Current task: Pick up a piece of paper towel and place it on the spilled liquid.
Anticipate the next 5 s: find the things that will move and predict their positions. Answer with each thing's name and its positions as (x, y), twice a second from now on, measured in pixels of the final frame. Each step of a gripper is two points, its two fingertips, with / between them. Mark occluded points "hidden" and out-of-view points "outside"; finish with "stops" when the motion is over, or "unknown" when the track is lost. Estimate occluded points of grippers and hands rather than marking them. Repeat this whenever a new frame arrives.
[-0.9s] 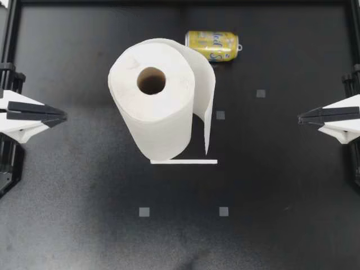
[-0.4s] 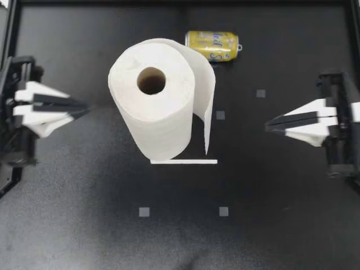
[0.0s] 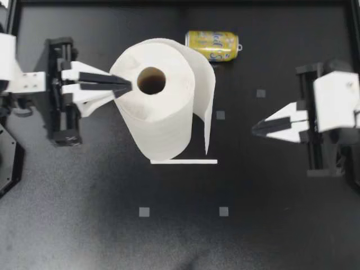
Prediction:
white paper towel sheet: (204, 93) (204, 93) (204, 93) (204, 93) (204, 94) (204, 97) (209, 103) (224, 106) (239, 101) (252, 94) (264, 87)
robot's left gripper: (131, 82)/(131, 86) (141, 75)/(142, 80) (140, 75)/(141, 79) (140, 74)/(141, 79) (138, 75)/(138, 80) (137, 76)/(138, 81) (137, 78)/(137, 82) (136, 79)/(137, 83) (136, 78)/(137, 82) (137, 77)/(138, 81) (134, 69)/(135, 73)
robot's right gripper: (257, 132)/(257, 130) (255, 135)/(256, 134) (219, 156)/(225, 150) (184, 145)/(224, 119) (190, 111)/(232, 90) (203, 97)/(216, 90) (210, 98)/(210, 98) (239, 95)/(239, 95) (280, 100)/(280, 100) (295, 96)/(295, 96) (290, 65)/(290, 65)

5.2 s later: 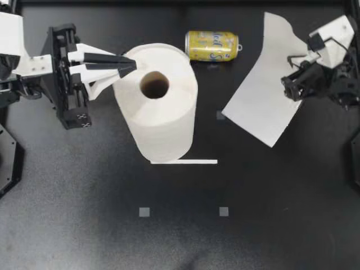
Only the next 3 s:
white paper towel sheet: (269, 84) (263, 65) (261, 53) stops
robot's left gripper: (134, 63)/(134, 68) (128, 58)/(129, 63) (120, 56)/(121, 61) (120, 57)/(121, 61) (120, 56)/(121, 61) (121, 79)/(122, 84) (117, 102)/(117, 107)
robot's right gripper: (290, 59)/(290, 59) (269, 44)/(269, 44) (267, 29)/(267, 29) (261, 31)/(286, 14) (292, 24)/(320, 6) (272, 70)/(296, 48) (259, 125)/(260, 107)

